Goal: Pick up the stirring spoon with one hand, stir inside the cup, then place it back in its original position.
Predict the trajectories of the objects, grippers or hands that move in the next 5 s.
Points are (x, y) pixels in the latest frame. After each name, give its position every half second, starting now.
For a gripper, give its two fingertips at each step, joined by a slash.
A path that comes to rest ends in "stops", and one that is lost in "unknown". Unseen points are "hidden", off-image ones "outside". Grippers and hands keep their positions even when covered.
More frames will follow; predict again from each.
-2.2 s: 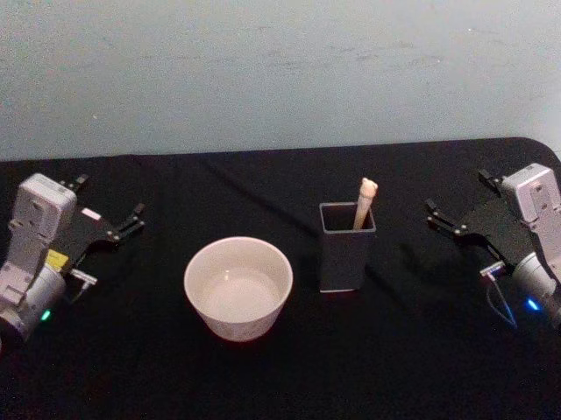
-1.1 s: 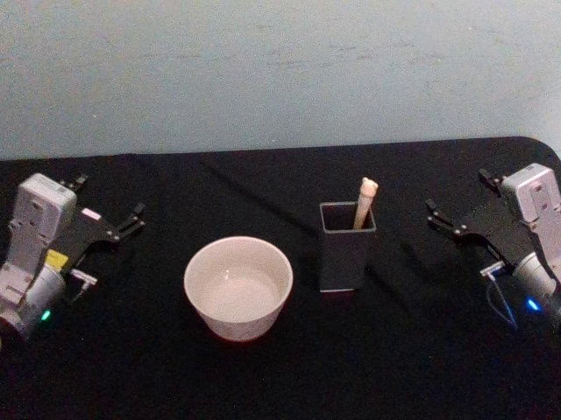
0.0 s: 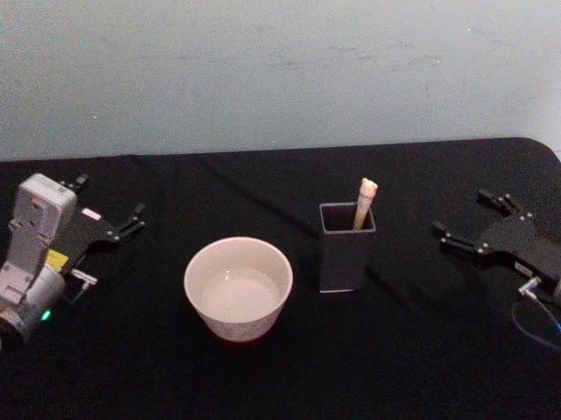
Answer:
metal spoon with cream handle: (355, 231) (355, 231) (355, 231) (355, 231) (355, 231) (355, 231) (356, 230) (359, 229) (358, 229) (357, 220) (352, 196)
robot's right gripper: (439, 225)/(483, 195) (405, 242)/(444, 208) (369, 218)/(407, 187) (351, 206)/(390, 178) (351, 204)/(390, 177) (351, 203)/(389, 177) (359, 197)/(380, 182) (367, 193)/(376, 187) (367, 193)/(376, 187) (363, 188)/(372, 182) (373, 148)/(381, 144)

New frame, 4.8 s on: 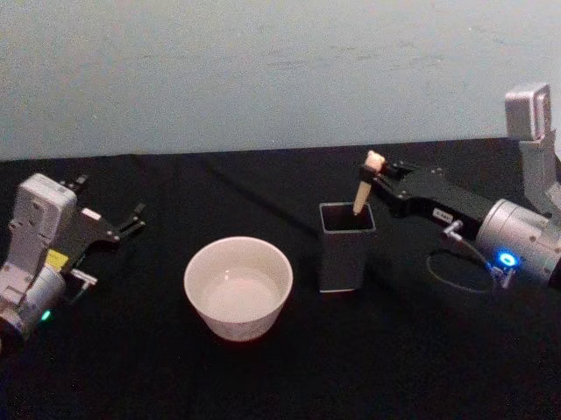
metal spoon with cream handle: (357, 209) (344, 177) (331, 145) (288, 200) (265, 241) (236, 265) (218, 258) (226, 243) (231, 257) (236, 271) (245, 257)
robot's right gripper: (367, 169)/(376, 164) (379, 111)/(388, 108) (349, 102)/(357, 99) (298, 158)/(306, 152) (266, 205)/(274, 196) (236, 231)/(244, 222) (207, 228)/(216, 219) (231, 196)/(239, 189) (261, 204)/(270, 197) (242, 239)/(249, 230) (218, 221)/(226, 212)

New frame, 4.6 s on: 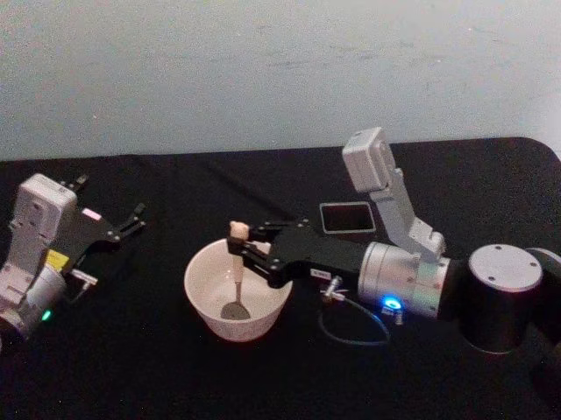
metal spoon with cream handle: (238, 274) (247, 253) (257, 232) (255, 244) (240, 267) (235, 250) (255, 238) (264, 254) (244, 262) (233, 248) (254, 242)
robot's right gripper: (235, 240)/(242, 231) (217, 214)/(226, 206) (244, 190)/(253, 183) (269, 213)/(276, 205) (240, 242)/(247, 232) (223, 211)/(232, 203) (254, 197)/(263, 189) (265, 223)/(272, 214) (233, 232)/(241, 223) (228, 208)/(236, 201) (256, 207)/(265, 199)

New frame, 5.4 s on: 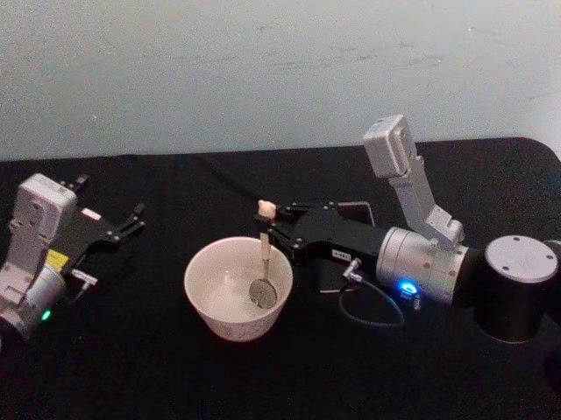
metal spoon with cream handle: (265, 255) (262, 243) (281, 196) (331, 141) (369, 143) (362, 180) (355, 203) (348, 227) (347, 231) stops
robot's right gripper: (262, 219)/(270, 211) (263, 204)/(271, 197) (290, 152)/(299, 148) (354, 87)/(362, 86) (394, 94)/(402, 91) (373, 139)/(382, 135) (359, 172)/(367, 167) (356, 191)/(364, 186) (355, 194)/(364, 189) (356, 193)/(364, 189) (346, 197)/(370, 183)

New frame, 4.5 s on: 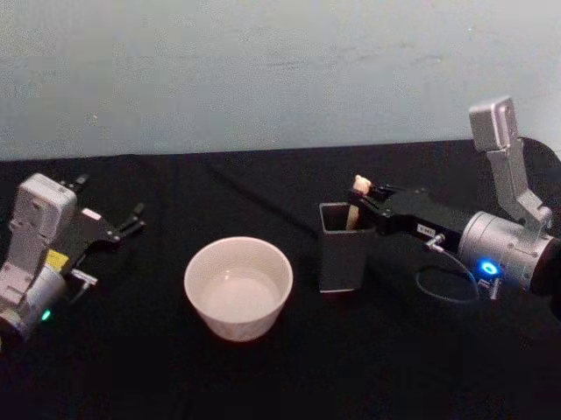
robot's right gripper: (356, 193)/(364, 189) (346, 197)/(370, 183) (340, 201)/(377, 180) (363, 127)/(411, 111) (402, 155)/(456, 137) (406, 194)/(458, 174) stops

